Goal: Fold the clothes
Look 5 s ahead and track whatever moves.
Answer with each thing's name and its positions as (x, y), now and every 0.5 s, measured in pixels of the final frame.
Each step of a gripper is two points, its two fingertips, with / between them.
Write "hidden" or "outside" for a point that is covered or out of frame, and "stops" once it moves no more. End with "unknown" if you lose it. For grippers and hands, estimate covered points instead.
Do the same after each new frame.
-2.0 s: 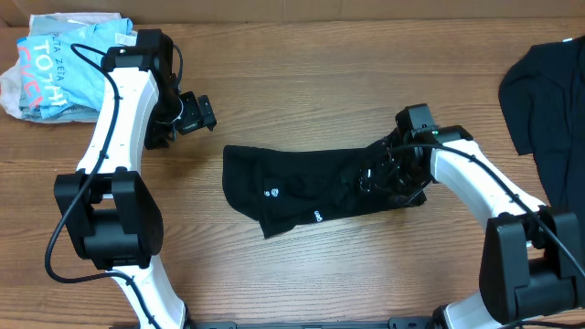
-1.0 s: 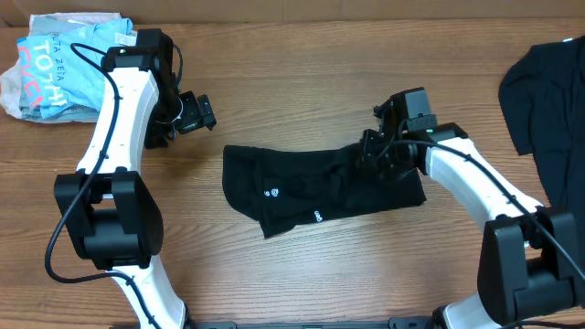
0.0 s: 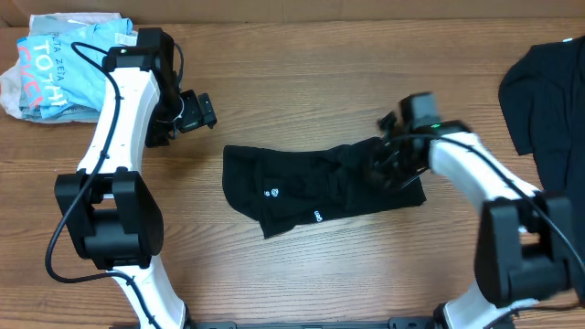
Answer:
robot's left gripper: (169, 143)/(211, 127) (171, 143)/(212, 127) (175, 157)/(217, 143) (194, 187)/(233, 175) (220, 184)/(254, 175) (247, 184)/(266, 180) (249, 185)/(280, 178) (254, 192)/(283, 189) (251, 201)/(279, 199) (259, 196)/(282, 193) (251, 204)/(277, 201)
robot's right gripper: (361, 171)/(361, 171) (329, 191)/(329, 191) (368, 133)/(402, 144) (445, 107)/(481, 131) (452, 105)/(488, 130) stops

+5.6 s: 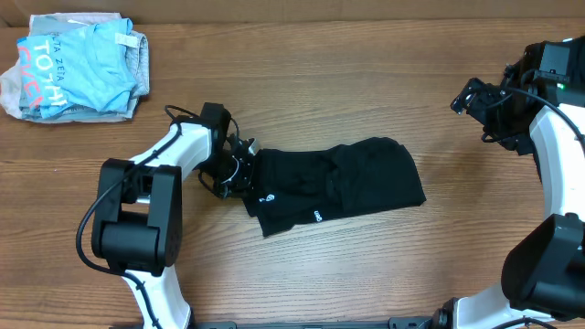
black garment with white logos: (332, 185) (284, 184) (263, 186) (287, 192) (309, 197) (309, 198) (314, 196) (325, 200) stops
robot's left gripper: (260, 197)/(261, 197) (193, 201)/(194, 200) (218, 163)/(220, 163) (295, 184)/(299, 185) (318, 195)/(325, 196) (339, 207)/(346, 208) (344, 222)/(344, 222) (357, 232)/(357, 232) (345, 242)/(369, 255) (349, 223)/(368, 238) (351, 196)/(365, 205)

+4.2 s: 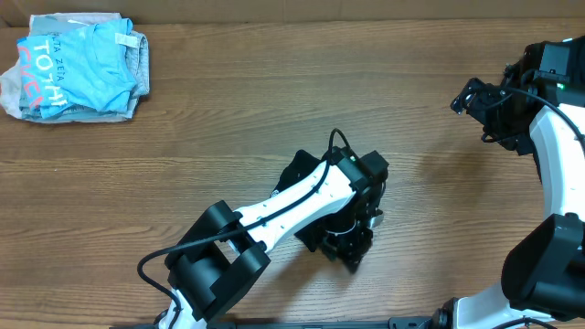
black garment with white logos: (325, 201) (327, 202) (328, 203) (330, 209) (330, 212) (328, 213) (326, 215) stops
robot's left gripper: (335, 261)/(355, 273) (356, 185)/(378, 201) (348, 215)/(361, 224) (338, 243)/(349, 251) (318, 241)/(340, 255) (326, 263)/(348, 277) (331, 258)/(354, 274) (328, 182)/(366, 207) (247, 144)/(280, 141) (279, 175)/(300, 171) (302, 190)/(323, 186)

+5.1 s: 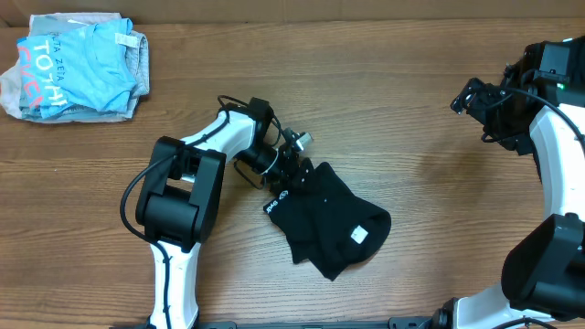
black garment with white logos: (328, 219) (329, 222) (270, 150) (217, 113) (164, 77) (118, 51) (93, 45) (87, 45) (78, 49) (70, 52) (66, 54)
robot's left gripper: (305, 194)/(322, 190) (311, 196)/(314, 195) (247, 133)/(250, 132) (177, 95)/(181, 95) (135, 38)/(140, 37) (90, 35)/(94, 33) (61, 25)/(65, 23) (48, 25)/(53, 23) (35, 44)/(40, 42) (3, 60)/(46, 40) (31, 40)/(48, 32)

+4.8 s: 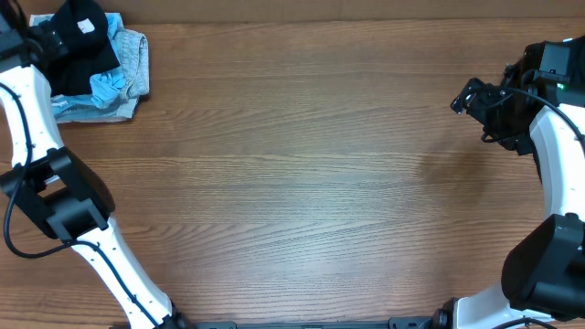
robot's left gripper: (6, 58)/(48, 39) (60, 34)/(71, 30) (72, 60)/(86, 54) (37, 18)/outside (107, 99)/(150, 69) (152, 102)/(202, 86) (160, 101)/(211, 90) (187, 96)/(239, 106) (191, 148)/(240, 165) (164, 173)/(217, 185) (154, 183)/(206, 190)

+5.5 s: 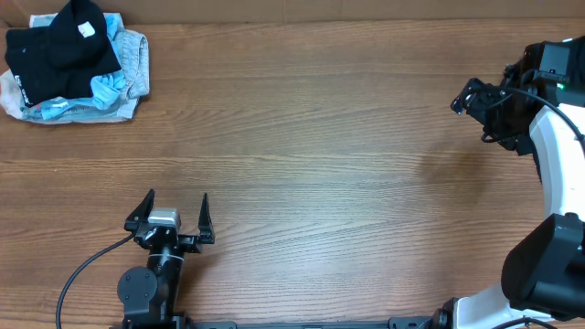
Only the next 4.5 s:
robot's right gripper: (452, 105)/(488, 130) (452, 105)/(488, 130) (452, 105)/(488, 130) (457, 109)/(494, 134) (462, 115)/(503, 138) (434, 166)/(475, 180) (419, 186)/(462, 187) (416, 189)/(461, 186) (414, 187)/(459, 179) (411, 190)/(455, 183)

